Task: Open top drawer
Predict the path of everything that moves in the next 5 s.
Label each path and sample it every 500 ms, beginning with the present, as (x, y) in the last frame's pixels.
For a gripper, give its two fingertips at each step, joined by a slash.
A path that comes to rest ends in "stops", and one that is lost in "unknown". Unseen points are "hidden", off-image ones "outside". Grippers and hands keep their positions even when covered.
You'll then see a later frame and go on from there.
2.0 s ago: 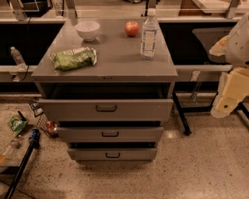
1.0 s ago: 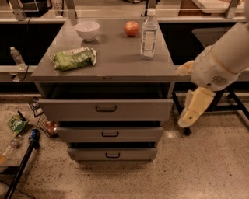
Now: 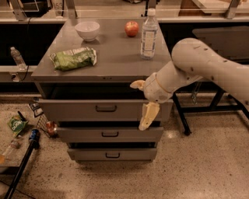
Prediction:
gray top drawer: (106, 101) (106, 101) (106, 101) (106, 101) (107, 101) (105, 109) stops
robot gripper: (131, 86)/(142, 129) (127, 88)/(137, 128) (124, 92)/(133, 126) (123, 96)/(129, 124) (124, 99)/(127, 121) (125, 114)/(128, 124) (126, 117)/(128, 124) (126, 117)/(128, 124) (126, 117)/(128, 123) (128, 114)/(130, 121) (131, 107)/(133, 117)

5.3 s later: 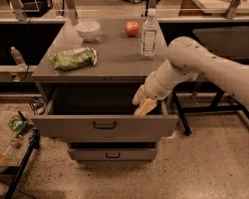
gray top drawer: (105, 110) (105, 110) (105, 110) (105, 110) (105, 110) (105, 110) (105, 110) (105, 111) (104, 115) (103, 119) (103, 123)
robot gripper: (133, 103)/(135, 114) (133, 101)/(135, 109) (133, 99)/(135, 103) (130, 99)/(132, 101) (123, 101)/(124, 103) (119, 104)/(121, 107) (117, 108)/(119, 110) (116, 113)/(118, 115) (117, 117)/(118, 119) (120, 125)/(122, 127) (123, 133)/(125, 135)

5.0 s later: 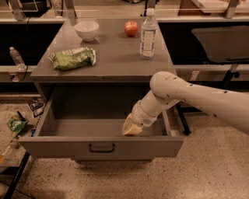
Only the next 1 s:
robot gripper: (123, 133)/(125, 135) (128, 117)/(130, 120) (135, 101)/(137, 105)

